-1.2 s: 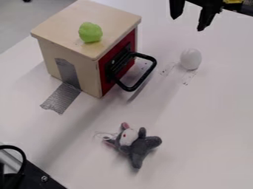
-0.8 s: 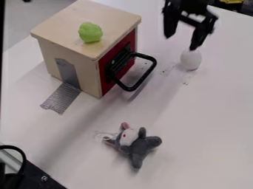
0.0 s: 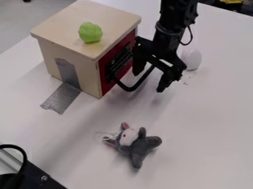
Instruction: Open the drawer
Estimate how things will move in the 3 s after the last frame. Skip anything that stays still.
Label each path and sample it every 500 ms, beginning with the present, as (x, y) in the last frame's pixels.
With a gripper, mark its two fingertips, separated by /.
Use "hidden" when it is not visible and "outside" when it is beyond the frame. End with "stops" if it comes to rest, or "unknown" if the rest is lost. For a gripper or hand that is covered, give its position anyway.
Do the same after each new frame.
red-fronted wooden drawer: (97, 54) (99, 55) (109, 59) (119, 63) (129, 67) (137, 69) (141, 71)
black robot gripper: (136, 75)/(159, 92) (135, 89)/(154, 102) (149, 94)/(163, 104) (162, 99)/(172, 106) (175, 103)/(183, 108) (185, 105)/(194, 109) (189, 103)/(198, 107)

